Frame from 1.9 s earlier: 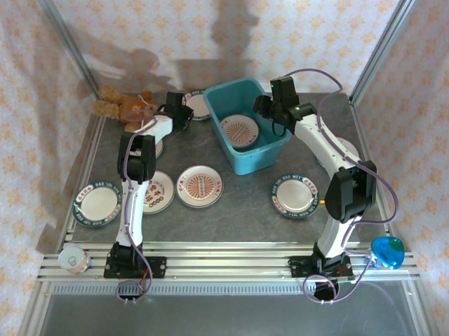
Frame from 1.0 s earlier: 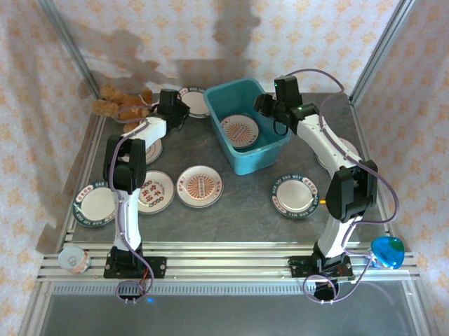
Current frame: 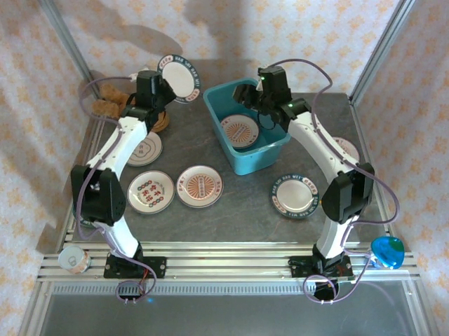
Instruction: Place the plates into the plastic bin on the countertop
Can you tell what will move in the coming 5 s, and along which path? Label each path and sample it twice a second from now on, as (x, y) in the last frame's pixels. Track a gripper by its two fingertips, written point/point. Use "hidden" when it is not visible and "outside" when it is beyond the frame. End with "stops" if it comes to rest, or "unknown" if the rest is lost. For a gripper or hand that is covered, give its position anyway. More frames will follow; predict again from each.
green-rimmed lettered plate: (179, 79) (195, 76) (206, 79) (208, 81) (212, 80) (213, 81) (225, 88) (237, 95) (246, 102) (243, 114) (242, 123)
robot's left gripper: (165, 89)/(165, 89) (177, 87)/(177, 87) (188, 91)/(188, 91) (189, 92)/(189, 92) (192, 91)/(192, 91) (193, 93)/(193, 92) (192, 94)/(194, 90) (185, 88)/(192, 78) (173, 91)/(181, 81) (172, 93)/(180, 83) (169, 97)/(178, 87)
robot's right gripper: (237, 94)/(248, 98) (222, 85)/(233, 92) (222, 88)/(229, 94) (223, 93)/(231, 101) (226, 94)/(234, 101) (229, 93)/(231, 95) (231, 93)/(231, 93) (250, 107)/(250, 107) (261, 113)/(261, 113) (257, 122)/(257, 122) (251, 128)/(251, 128)

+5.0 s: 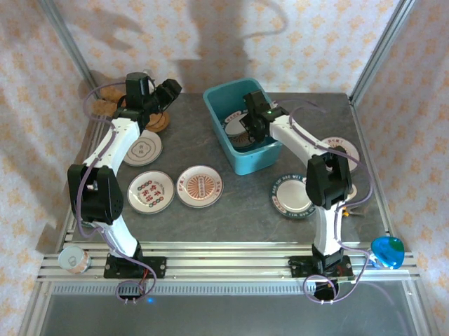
white plate with thin dark rim: (141, 148) (141, 148) (141, 148) (141, 148) (141, 148) (141, 148) (141, 148) (141, 148) (142, 147) (143, 150) (149, 129)
robot's left gripper: (169, 97)/(178, 87) (168, 100)/(178, 90) (167, 99)/(176, 89) (167, 100)/(176, 90) (150, 113)/(160, 102) (124, 159)/(133, 144) (127, 170)/(134, 156) (130, 168)/(136, 157) (132, 164)/(134, 161) (131, 163)/(131, 162) (129, 157)/(129, 157)
robot's right gripper: (251, 128)/(251, 128) (249, 132)/(249, 132) (244, 137)/(247, 140) (240, 135)/(249, 147) (245, 112)/(260, 126) (247, 108)/(264, 116) (259, 113)/(273, 122) (262, 115)/(276, 124) (262, 116)/(275, 125) (262, 117)/(275, 125) (260, 118)/(271, 125)

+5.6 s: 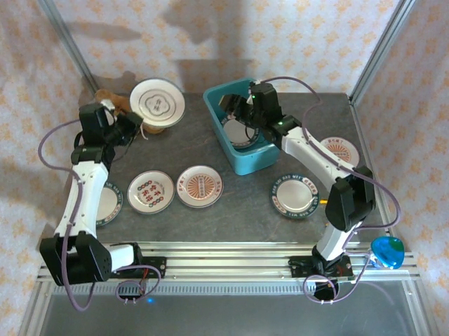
white plate with thin dark rim: (157, 103) (181, 92) (191, 88) (192, 86) (207, 90) (232, 99) (241, 108) (239, 117) (239, 123) (238, 125) (238, 128)
robot's left gripper: (141, 118)/(141, 118) (167, 102)/(167, 102) (171, 99)/(171, 99) (172, 99)/(172, 98) (171, 93)/(178, 84) (174, 90)/(181, 81) (169, 93)/(177, 83) (167, 94)/(175, 84) (167, 98)/(175, 88) (168, 101)/(176, 91) (168, 107)/(176, 97)
robot's right gripper: (223, 103)/(235, 110) (211, 98)/(220, 105) (210, 100)/(214, 104) (211, 97)/(211, 97) (223, 99)/(223, 99) (252, 103)/(252, 103) (257, 120)/(257, 120) (249, 124)/(249, 124) (247, 129)/(247, 129) (244, 130)/(248, 135) (242, 132)/(248, 141)

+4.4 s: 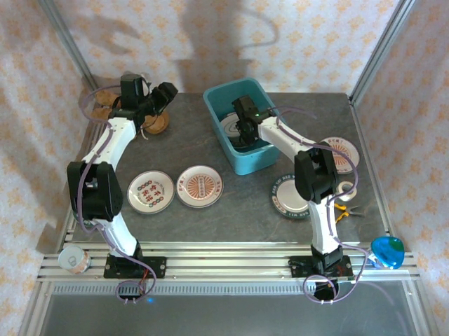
orange sunburst plate: (200, 186) (200, 186) (200, 186) (200, 186) (200, 186) (200, 186) (203, 188) (207, 187) (201, 175) (191, 145) (191, 102)
robot's left gripper: (168, 100)/(175, 90) (168, 106)/(176, 96) (164, 122)/(173, 112) (169, 146)/(181, 139) (175, 167)/(187, 164) (181, 175)/(192, 174) (185, 178)/(191, 178) (186, 180)/(189, 180) (184, 167)/(184, 167) (168, 140)/(168, 140) (167, 105)/(167, 105)
robot's right gripper: (245, 129)/(248, 134) (243, 132)/(248, 141) (241, 131)/(251, 144) (241, 124)/(254, 138) (241, 118)/(257, 129) (243, 120)/(260, 130) (245, 121)/(261, 131) (246, 121)/(262, 131) (247, 121)/(263, 130) (238, 114)/(254, 122) (219, 111)/(233, 116)

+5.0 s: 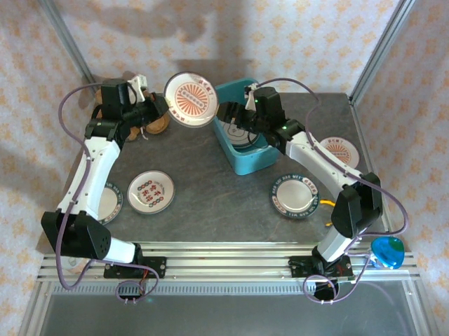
orange sunburst plate: (191, 99) (196, 88) (198, 84) (203, 86) (227, 92) (238, 100) (240, 110) (241, 118) (240, 121) (238, 123) (236, 125)
robot's left gripper: (167, 103)/(168, 103) (173, 92)/(173, 92) (174, 90)/(174, 90) (179, 95)/(181, 93) (180, 88)/(188, 81) (174, 96)/(182, 89) (170, 101)/(179, 94) (166, 108)/(176, 101) (163, 119)/(174, 112) (160, 120)/(171, 113) (159, 121)/(170, 114)
robot's right gripper: (218, 111)/(233, 116) (215, 107)/(225, 112) (217, 98)/(220, 101) (224, 98)/(224, 98) (246, 107)/(246, 107) (261, 115)/(261, 115) (256, 121)/(256, 121) (253, 125)/(253, 125) (250, 126)/(250, 126) (248, 129)/(248, 129) (244, 136)/(246, 139)

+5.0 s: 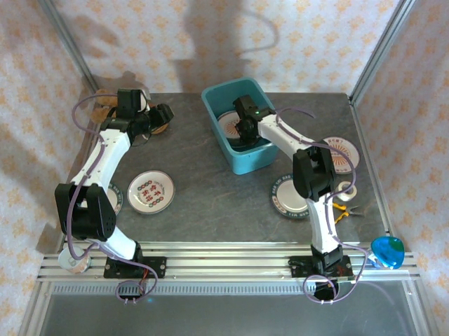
plate with red characters: (151, 192) (151, 192) (151, 192) (151, 192) (151, 192) (151, 192) (152, 191) (157, 186) (159, 174) (165, 144) (180, 123)
robot's left gripper: (159, 121)/(170, 114) (159, 127)/(169, 121) (147, 154)/(158, 145) (136, 199)/(146, 185) (138, 213)/(146, 198) (141, 215)/(148, 201) (142, 214)/(146, 207) (145, 203)/(147, 201) (146, 186)/(146, 186) (149, 149)/(149, 149) (167, 113)/(167, 113)
robot's right gripper: (245, 135)/(246, 138) (240, 138)/(246, 147) (247, 123)/(259, 135) (249, 120)/(262, 129) (249, 121)/(262, 130) (251, 122)/(264, 131) (251, 122)/(264, 131) (251, 121)/(263, 131) (250, 121)/(263, 131) (239, 119)/(252, 127) (215, 105)/(224, 112)

